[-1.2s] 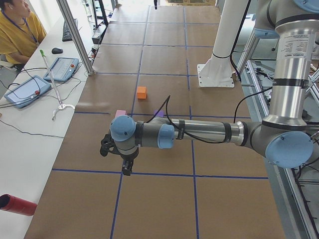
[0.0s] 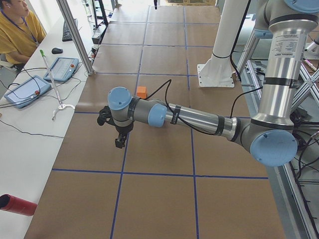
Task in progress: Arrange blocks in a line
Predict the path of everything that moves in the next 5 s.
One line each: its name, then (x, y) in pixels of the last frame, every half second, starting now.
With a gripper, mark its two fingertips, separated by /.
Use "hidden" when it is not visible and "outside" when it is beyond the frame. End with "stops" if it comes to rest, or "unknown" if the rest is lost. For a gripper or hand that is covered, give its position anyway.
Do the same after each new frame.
orange cube: (142, 93) (142, 93) (142, 93) (142, 93) (142, 93) (142, 93) (140, 100) (138, 112) (138, 115) (138, 116) hidden
left gripper: (119, 147)/(122, 141) (124, 130)/(126, 124) (129, 112)/(131, 107) (134, 95)/(135, 91) (137, 96)/(138, 91) (141, 97)/(141, 92) (139, 104)/(140, 99) (136, 115)/(137, 110) (135, 118)/(136, 113) (135, 118)/(136, 113) (128, 136)/(129, 129)

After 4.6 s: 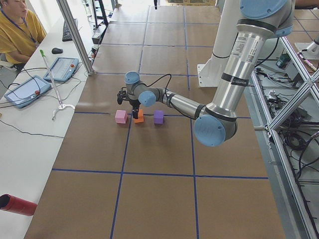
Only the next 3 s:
left gripper: (135, 118)/(136, 113) (126, 139)/(128, 132) (118, 159)/(121, 151) (120, 170)/(123, 161) (123, 176)/(125, 167) stops

